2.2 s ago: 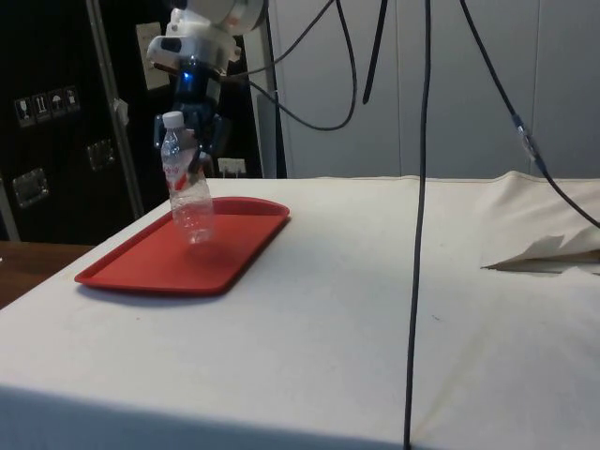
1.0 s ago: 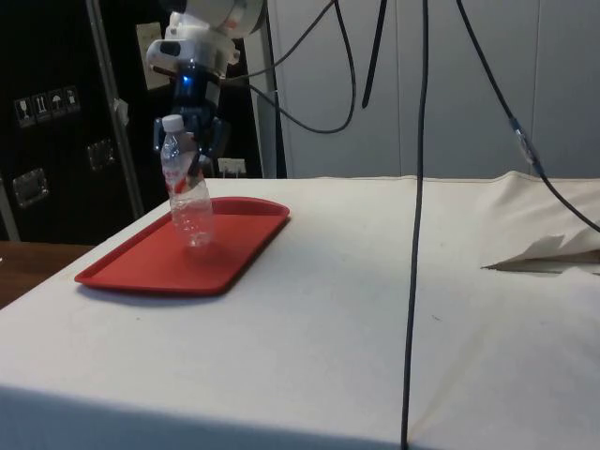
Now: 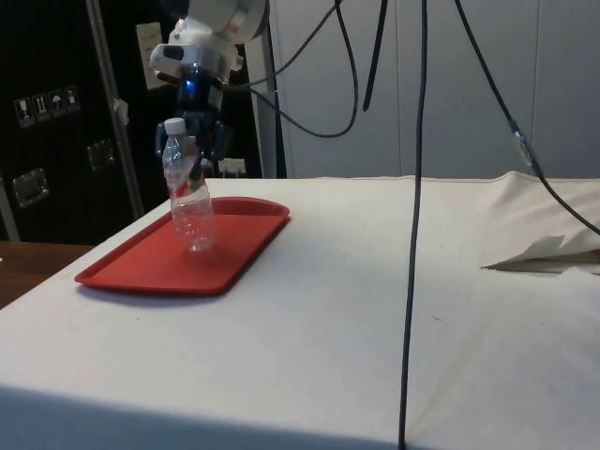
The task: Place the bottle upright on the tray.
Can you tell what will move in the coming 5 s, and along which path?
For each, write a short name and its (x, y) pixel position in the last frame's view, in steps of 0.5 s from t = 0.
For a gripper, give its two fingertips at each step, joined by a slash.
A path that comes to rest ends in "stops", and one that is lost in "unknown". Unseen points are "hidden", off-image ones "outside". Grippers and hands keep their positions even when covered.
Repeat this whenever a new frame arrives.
black two-finger gripper: (172, 184)/(193, 189) (174, 188)/(195, 194) (174, 186)/(194, 192) (174, 187)/(195, 193) (171, 184)/(202, 190) (166, 178)/(212, 182) (165, 176)/(215, 181) (167, 173)/(217, 179) (172, 166)/(220, 172) (178, 157)/(224, 165) (181, 147)/(226, 157)

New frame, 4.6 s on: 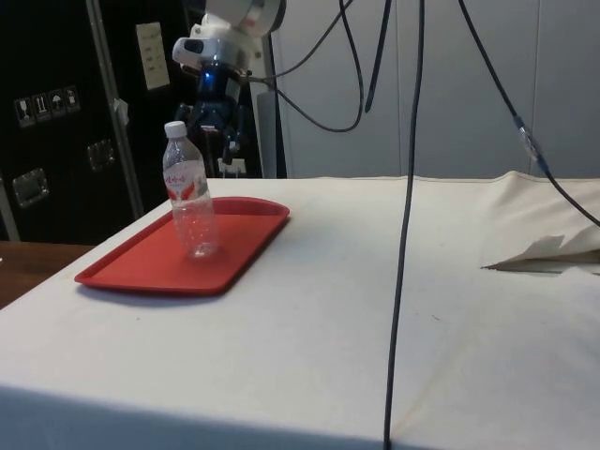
black two-finger gripper: (179, 155)/(225, 164) (182, 145)/(227, 155) (172, 123)/(216, 134) (169, 113)/(212, 123) (169, 108)/(211, 117) (169, 105)/(210, 113) (169, 103)/(209, 111) (168, 100)/(208, 108) (172, 93)/(213, 101) (177, 85)/(220, 91) (182, 78)/(228, 84)

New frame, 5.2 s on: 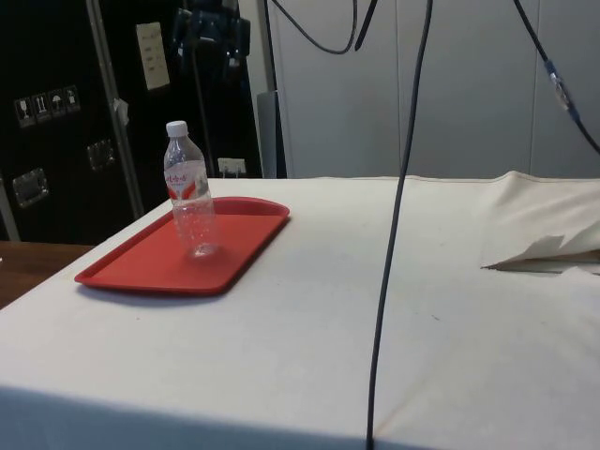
black two-finger gripper: (185, 76)/(231, 82) (194, 75)/(241, 79) (205, 74)/(250, 74) (210, 73)/(256, 72) (215, 73)/(262, 71) (222, 72)/(268, 71) (230, 70)/(278, 69) (240, 68)/(289, 68) (246, 67)/(297, 67) (246, 65)/(300, 64) (244, 61)/(302, 59)

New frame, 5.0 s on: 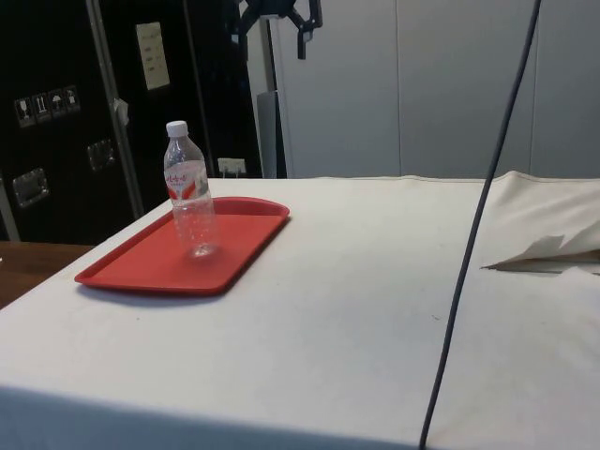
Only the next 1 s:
black two-finger gripper: (244, 61)/(302, 59) (251, 60)/(311, 59) (259, 59)/(321, 58)

